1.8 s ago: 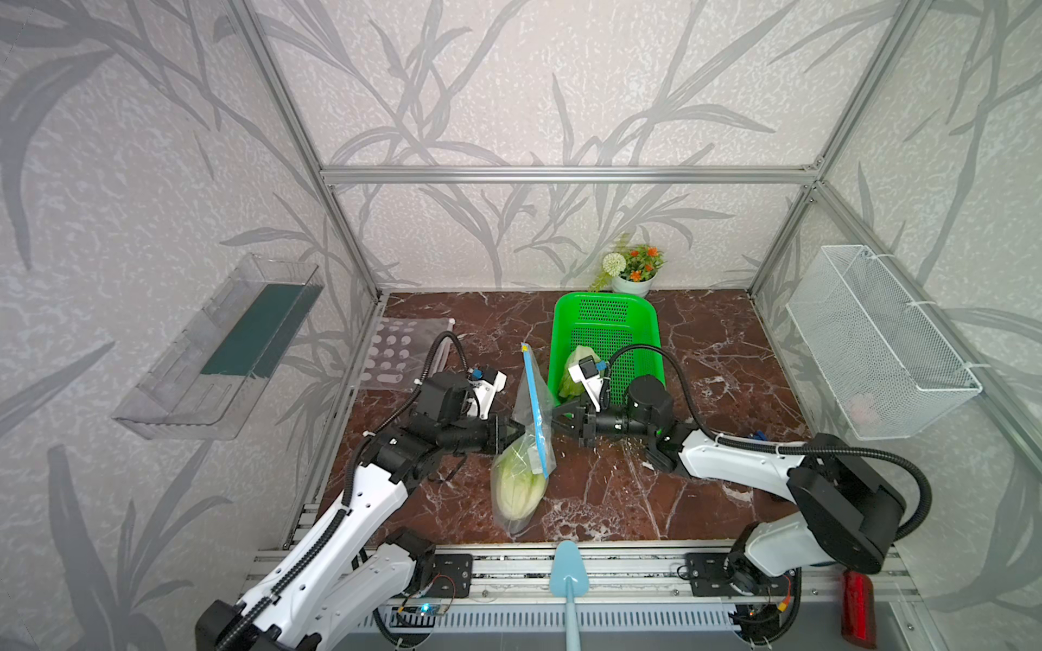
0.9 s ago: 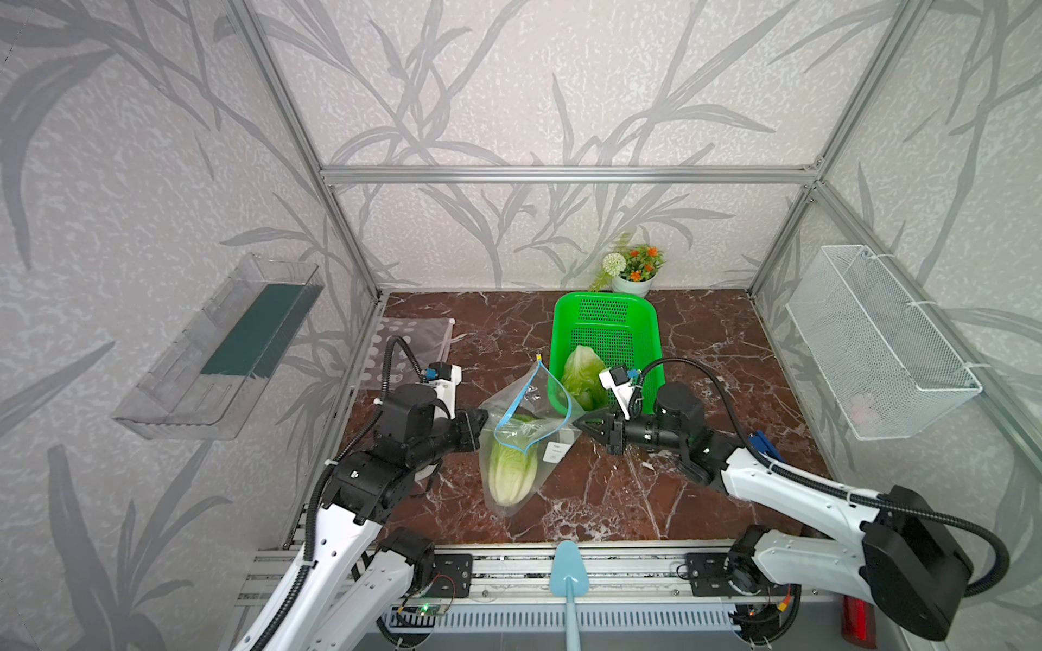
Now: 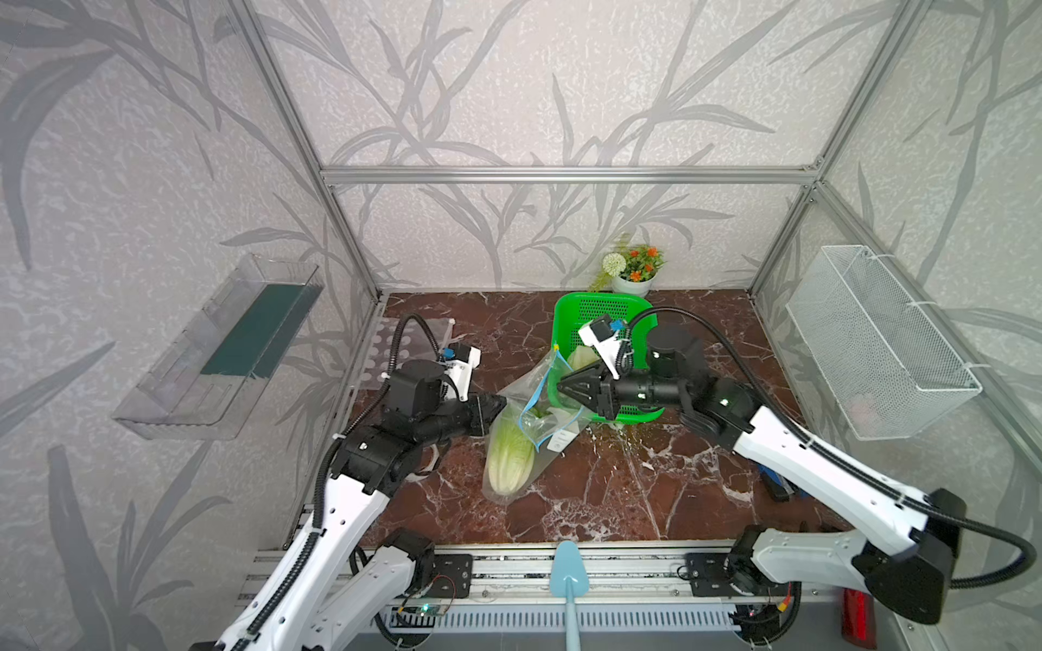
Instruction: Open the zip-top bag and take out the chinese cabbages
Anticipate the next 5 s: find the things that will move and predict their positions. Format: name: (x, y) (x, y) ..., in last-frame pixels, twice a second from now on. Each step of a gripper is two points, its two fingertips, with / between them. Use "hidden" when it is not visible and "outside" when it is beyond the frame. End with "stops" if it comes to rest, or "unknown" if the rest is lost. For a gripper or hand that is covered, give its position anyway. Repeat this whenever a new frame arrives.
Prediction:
clear zip-top bag with blue seal: (532, 423) (541, 430) (550, 459) (547, 457) (543, 450) (545, 445) (547, 440) (550, 437) (544, 429) (541, 422) (541, 418)
chinese cabbage: (510, 452) (511, 448) (539, 492) (539, 495) (542, 485) (543, 482) (544, 480) (544, 479) (527, 466) (513, 454) (508, 439)
robot's left gripper: (506, 401)/(506, 401) (531, 406)/(531, 406) (526, 403)/(534, 405) (486, 415)/(504, 417) (473, 500)/(489, 491) (488, 506)/(498, 488) (495, 505)/(507, 487) (504, 485)/(504, 485) (491, 455)/(491, 455) (479, 435)/(479, 435) (482, 422)/(482, 422)
robot's right gripper: (558, 387)/(561, 382) (537, 402)/(547, 394) (532, 421)/(549, 414) (532, 408)/(544, 406) (522, 378)/(527, 380) (530, 389)/(537, 390) (535, 391)/(543, 390) (543, 386)/(551, 385) (551, 393)/(562, 393) (587, 377)/(598, 382) (602, 381)/(608, 383)

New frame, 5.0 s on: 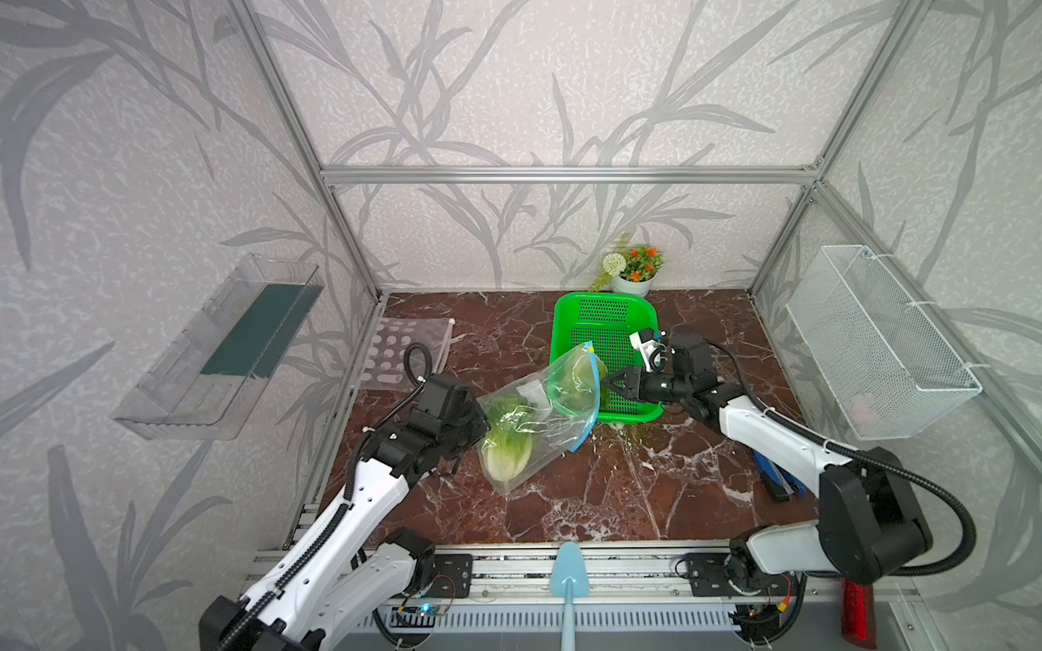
clear zip-top bag with blue seal: (541, 418) (539, 413) (527, 379) (523, 343) (526, 374) (554, 324) (545, 348) (555, 332) (545, 353) stops
chinese cabbage: (508, 439) (508, 428) (498, 389) (511, 356) (524, 382) (547, 335) (543, 357) (551, 343) (543, 361) stops
robot's left gripper: (482, 422)/(482, 422) (482, 407)/(482, 407) (490, 336)/(490, 336) (514, 303)/(514, 303) (524, 312)/(524, 312) (539, 286)/(539, 286) (546, 282)/(546, 282) (548, 277)/(548, 277) stops
robot's right gripper: (602, 381)/(608, 383) (597, 398)/(602, 398) (594, 399)/(599, 400) (599, 397)/(605, 399) (595, 391)/(606, 394) (588, 380)/(599, 385) (601, 360)/(611, 364) (587, 349)/(593, 353) (578, 340)/(581, 344) (566, 332)/(567, 335) (567, 330)/(566, 333)

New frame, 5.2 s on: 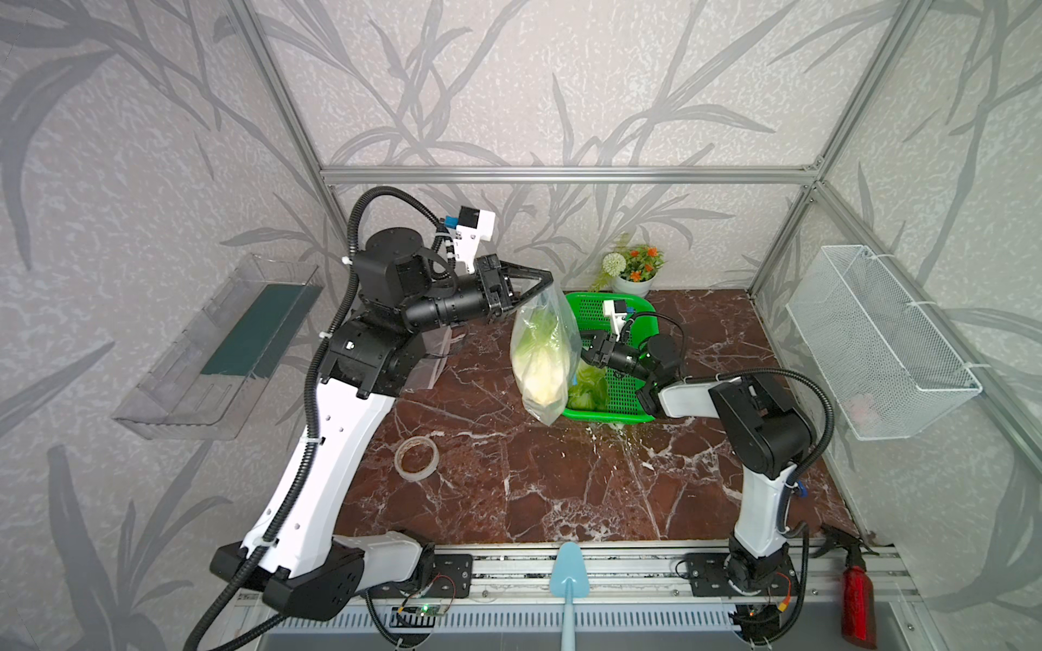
clear zip-top bag with blue seal: (545, 352) (550, 356) (542, 358) (541, 358) (539, 356) (527, 373) (511, 402) (514, 407) (521, 410) stops
chinese cabbage: (542, 358) (550, 363) (539, 365) (539, 366) (535, 374) (519, 393) (503, 415) (510, 418) stops
robot's left gripper: (552, 277)/(552, 277) (551, 281)/(551, 281) (550, 281)/(550, 281) (550, 281)/(550, 281) (511, 304)/(511, 304) (479, 361)/(479, 361) (471, 369)/(471, 368) (465, 322)/(478, 314) (542, 366)/(554, 366) (578, 425)/(588, 432) (572, 421)/(580, 429)
robot's right gripper: (565, 333)/(564, 337) (569, 339)/(567, 341) (561, 347)/(559, 347) (551, 354)/(551, 355) (578, 353)/(578, 353) (564, 358)/(565, 357) (537, 402)/(538, 402) (540, 427)/(557, 419) (586, 412)/(612, 405) (631, 404)/(656, 404) (632, 409)/(657, 409)

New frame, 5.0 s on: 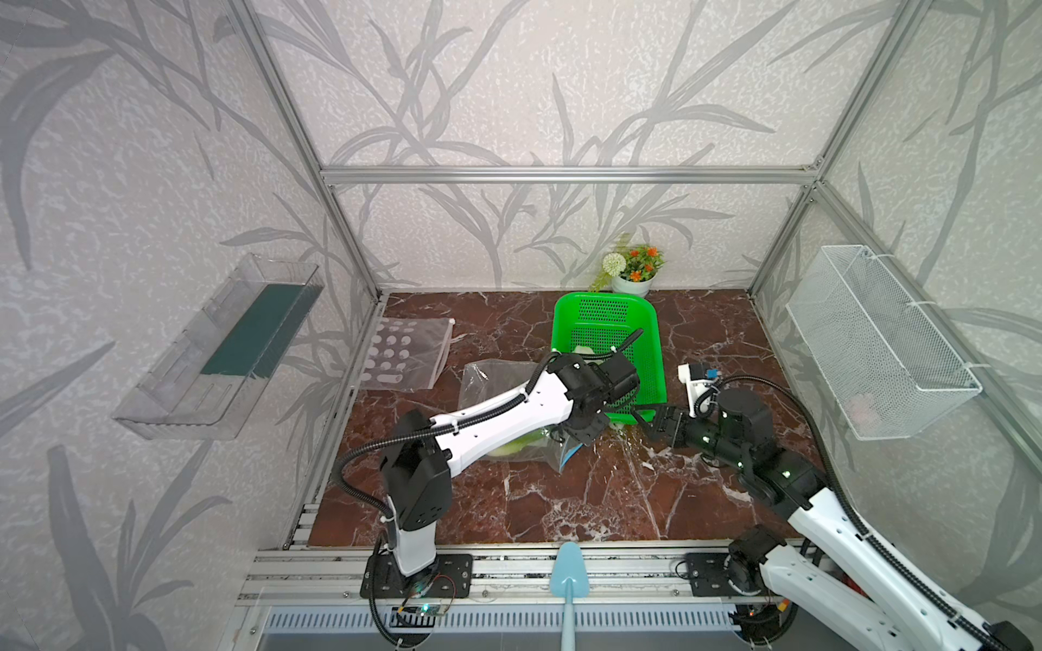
clear zip-top bag with blue seal: (524, 412) (524, 412) (524, 412) (524, 412) (523, 412) (508, 415) (505, 418) (506, 424) (506, 432) (506, 439) (517, 431)
chinese cabbage: (511, 420) (511, 420) (511, 420) (511, 420) (511, 420) (506, 422) (505, 423) (506, 431) (503, 440) (500, 449) (511, 436)
robot's left gripper: (572, 421)/(580, 429) (575, 428)/(583, 436) (575, 426)/(575, 426) (570, 410)/(570, 410) (564, 407)/(564, 407) (555, 397)/(555, 397) (560, 402)/(560, 402) (557, 401)/(557, 401) (555, 399)/(555, 399) (549, 397)/(549, 397) (526, 384)/(541, 385)
robot's right gripper: (632, 409)/(657, 409) (634, 410)/(659, 411) (628, 409)/(643, 409) (580, 416)/(586, 415) (549, 408)/(557, 405) (533, 432)/(549, 419) (527, 419)/(546, 405) (524, 413)/(542, 400) (518, 426)/(537, 411) (517, 442)/(532, 430) (533, 430)/(535, 429)

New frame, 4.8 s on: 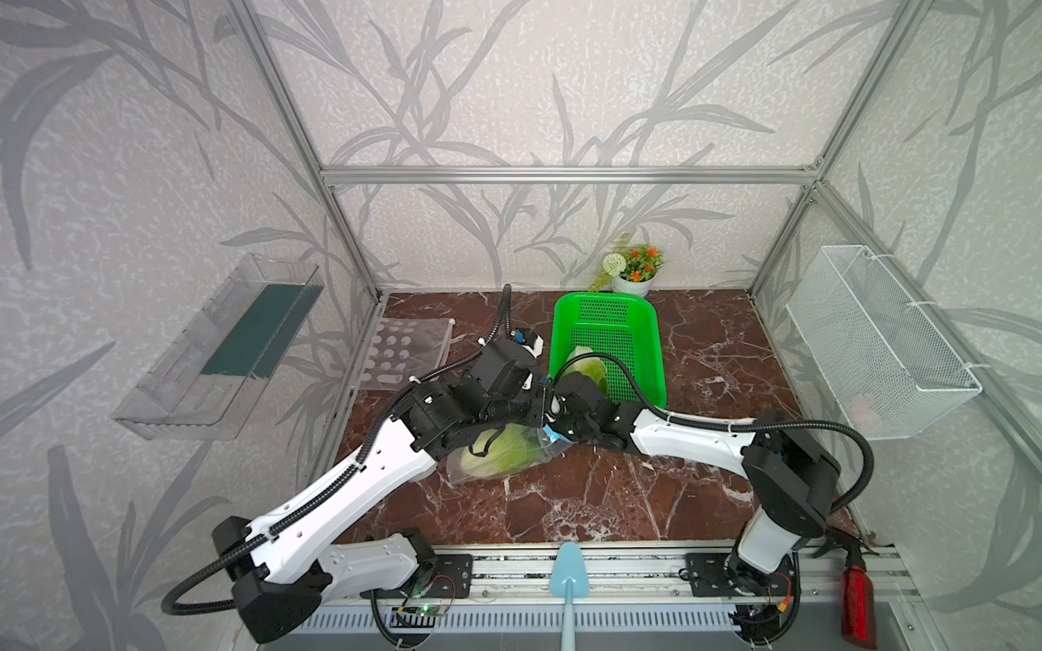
clear zip-top bag with blue seal: (506, 439) (534, 418) (560, 410) (564, 409) (557, 404) (547, 399) (578, 383) (575, 379) (572, 379) (543, 377) (502, 378)
chinese cabbage: (500, 449) (527, 417) (557, 399) (563, 399) (572, 390) (581, 381) (609, 369) (610, 367) (609, 369) (602, 375) (625, 371)
robot's left gripper: (545, 394)/(545, 394) (499, 370)/(530, 371) (461, 419)/(490, 409) (489, 445)/(511, 431) (504, 426)/(504, 426) (464, 415)/(464, 415) (435, 413)/(435, 413) (468, 411)/(498, 390) (502, 393)/(522, 376) (488, 382)/(488, 382) (436, 389)/(436, 389)
robot's right gripper: (525, 435)/(526, 434) (552, 406)/(554, 405) (586, 393)/(587, 392) (591, 393)/(592, 392) (591, 393)/(592, 392) (616, 375)/(618, 374) (638, 367)/(640, 367) (633, 366)/(634, 366) (631, 370)/(632, 370) (633, 374)/(634, 374) (654, 369)/(655, 369)

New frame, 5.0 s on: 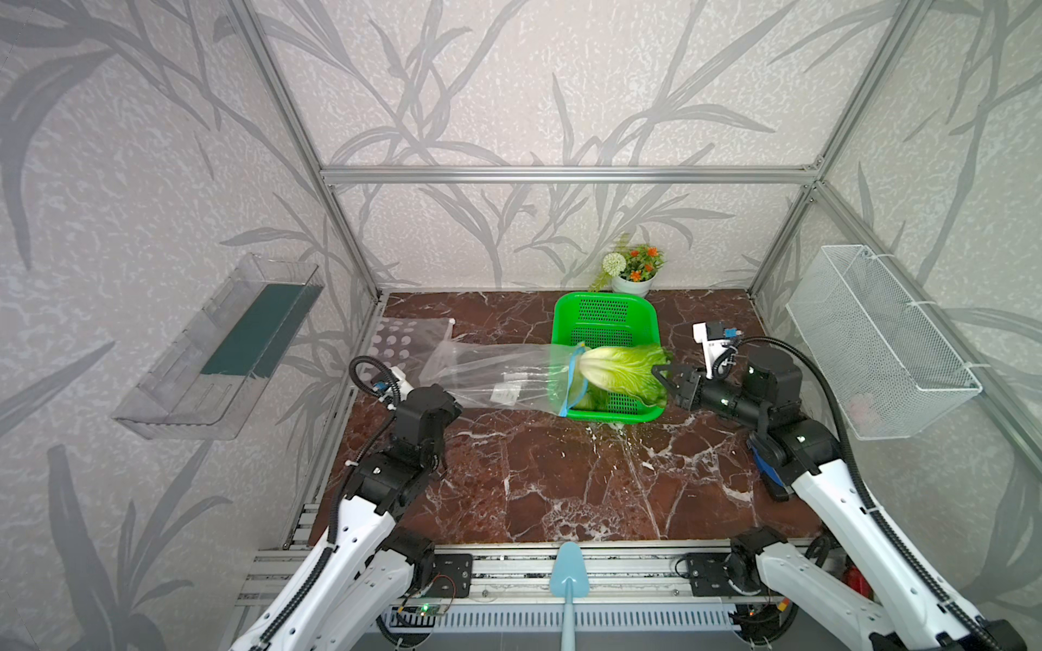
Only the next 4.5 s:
clear zip-top bag with blue seal: (502, 378) (464, 397) (470, 384) (488, 361) stops
chinese cabbage: (625, 371) (632, 350) (624, 336) (611, 353) (625, 379) stops
robot's left gripper: (436, 389)/(436, 389) (407, 387)/(407, 387) (425, 351)/(425, 351) (431, 334)/(447, 327) (415, 333)/(447, 322) (395, 395)/(425, 386) (391, 396)/(420, 386) (410, 385)/(447, 379) stops
robot's right gripper: (654, 369)/(655, 369) (656, 347)/(657, 348) (635, 332)/(636, 332) (590, 354)/(612, 355) (626, 360)/(666, 361) (678, 392)/(719, 392) (665, 384)/(703, 378) stops

